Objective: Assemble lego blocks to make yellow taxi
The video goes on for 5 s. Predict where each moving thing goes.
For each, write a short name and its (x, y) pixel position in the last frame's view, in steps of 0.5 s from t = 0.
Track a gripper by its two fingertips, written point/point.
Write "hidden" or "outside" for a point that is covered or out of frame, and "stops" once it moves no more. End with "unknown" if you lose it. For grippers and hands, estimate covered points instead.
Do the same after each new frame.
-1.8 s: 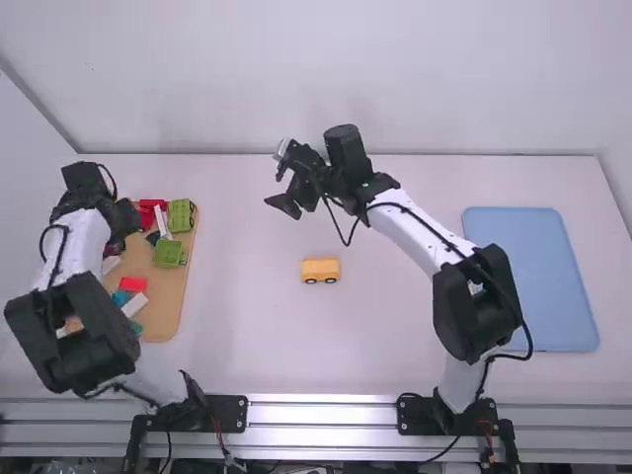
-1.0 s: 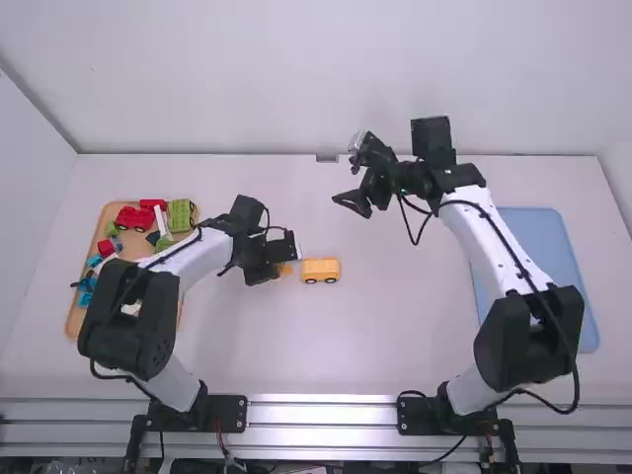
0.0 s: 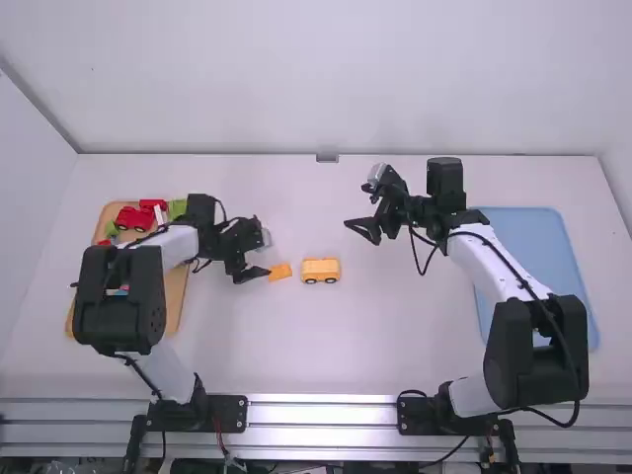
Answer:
small yellow lego brick: (279, 272) (279, 272) (279, 272) (279, 271) (278, 271) (280, 263) (293, 265) (302, 266) (309, 266) (316, 266) (320, 265)
robot's left gripper: (265, 238)/(271, 273) (260, 235)/(271, 269) (270, 258)/(277, 287) (280, 266)/(282, 278) (279, 267)/(281, 276) (277, 255)/(279, 265) (294, 260)/(295, 271) (298, 260)/(299, 271) (309, 257)/(309, 268) (314, 259)/(314, 270) (322, 260)/(322, 271)
robot's right gripper: (345, 222)/(362, 189) (348, 234)/(363, 199) (348, 262)/(355, 221) (348, 262)/(356, 223) (348, 262)/(356, 223) (334, 278)/(338, 240) (331, 282)/(334, 245) (321, 291)/(323, 256) (321, 283)/(322, 254) (322, 280)/(323, 259) (322, 280)/(323, 260)

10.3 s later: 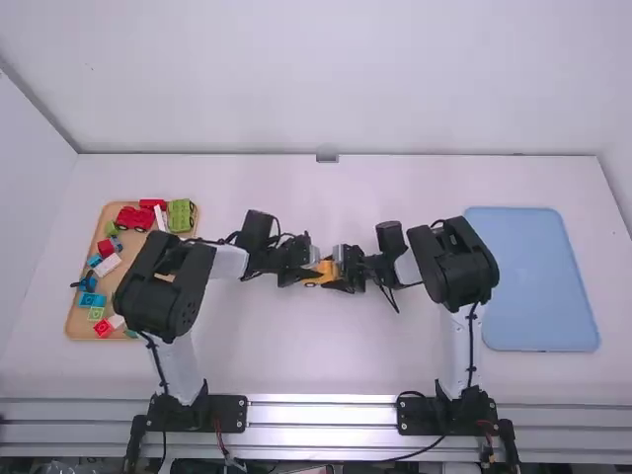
robot's left gripper: (321, 265)/(321, 275) (322, 265)/(323, 275) (323, 266)/(323, 277) (321, 268)/(322, 277) (319, 266)/(320, 276) (301, 259)/(303, 269) (315, 267)/(316, 277) (316, 267)/(317, 277) (321, 266)/(321, 277) (322, 265)/(322, 276) (310, 250)/(313, 286)

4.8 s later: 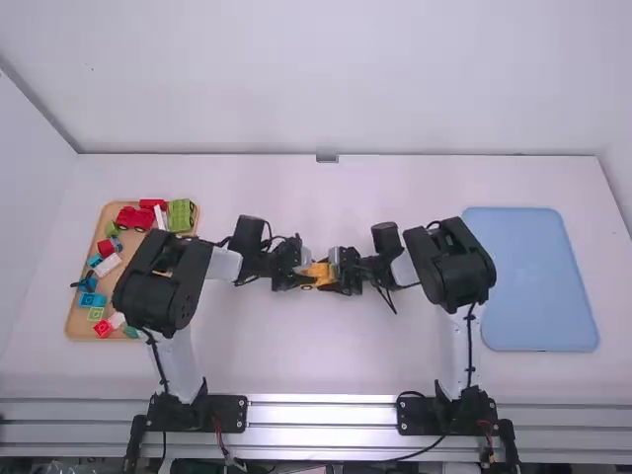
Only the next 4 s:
yellow lego car base with wheels: (316, 276) (317, 273) (408, 226) (507, 228) (516, 256) hidden hidden (518, 261) (518, 261)
small yellow lego brick: (315, 271) (316, 266) (408, 220) (509, 224) (520, 253) hidden hidden (524, 258) (524, 258)
robot's left gripper: (314, 262)/(315, 280) (278, 222)/(290, 257) (251, 213)/(274, 241) (242, 212)/(269, 236) (227, 229)/(260, 243) (219, 197)/(258, 216) (191, 198)/(229, 207) (182, 223)/(207, 225) (198, 260)/(205, 261)
robot's right gripper: (319, 285)/(319, 265) (319, 280)/(321, 260) (399, 217)/(415, 203) (509, 234)/(533, 238) (501, 255)/(539, 267) (466, 223)/(513, 223) (437, 218)/(478, 215) (444, 244)/(468, 244) (443, 276)/(451, 276)

